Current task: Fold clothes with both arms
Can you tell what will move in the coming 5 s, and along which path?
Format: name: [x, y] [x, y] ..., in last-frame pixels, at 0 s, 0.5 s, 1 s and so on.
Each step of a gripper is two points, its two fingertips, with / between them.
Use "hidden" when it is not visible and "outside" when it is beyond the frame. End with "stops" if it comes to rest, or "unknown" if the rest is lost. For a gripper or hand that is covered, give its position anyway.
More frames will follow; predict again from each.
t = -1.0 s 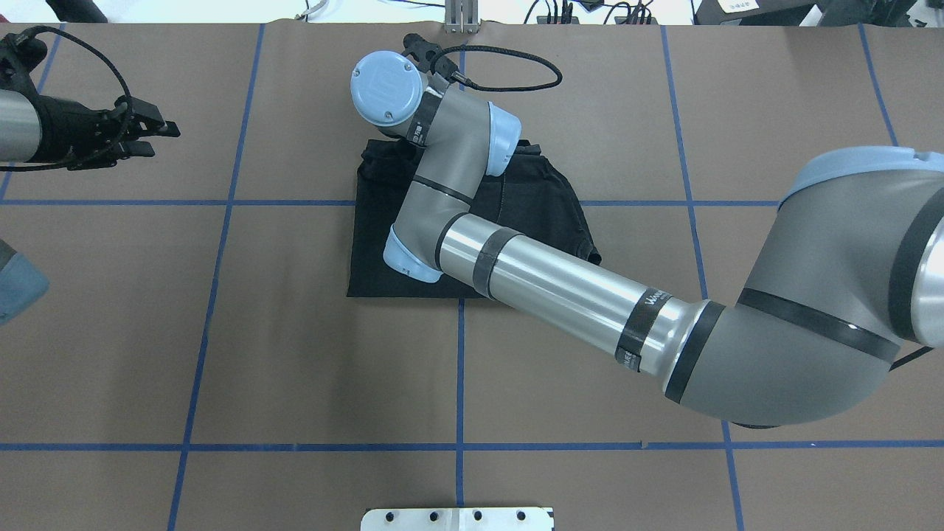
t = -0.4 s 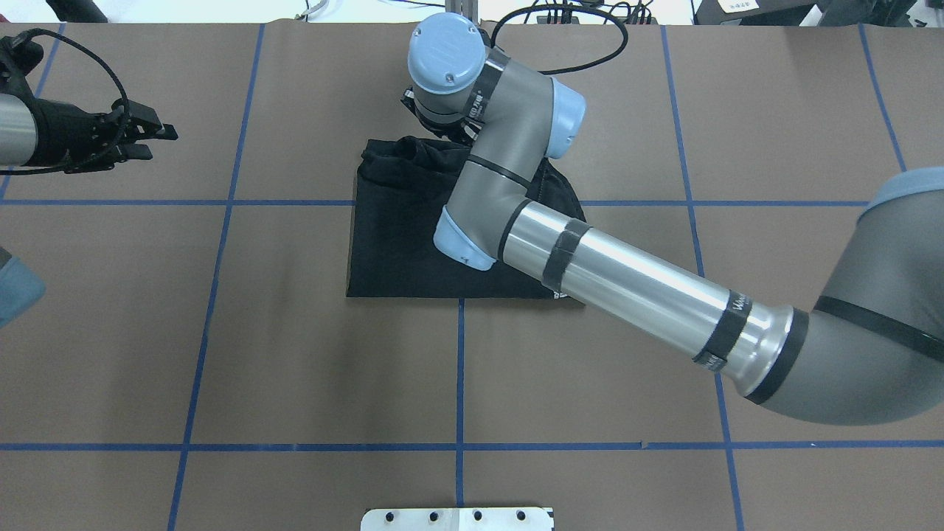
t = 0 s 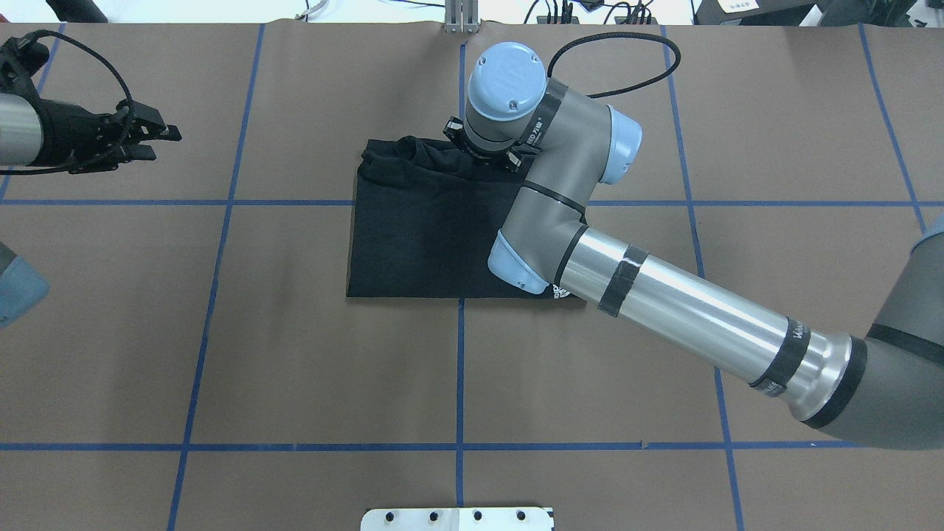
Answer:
robot's left gripper: [154, 152]/[178, 134] [156, 153]/[180, 136] [156, 153]/[181, 135] [156, 153]/[181, 136] [157, 154]/[181, 136] [148, 154]/[174, 141] [83, 157]/[113, 156] outside outside outside outside
robot's right gripper: [479, 161]/[479, 161] [483, 179]/[483, 179] [502, 189]/[502, 189] [536, 143]/[536, 143] [565, 101]/[565, 101] [657, 117]/[657, 117] [783, 146]/[783, 146] [917, 190]/[921, 190] outside outside outside

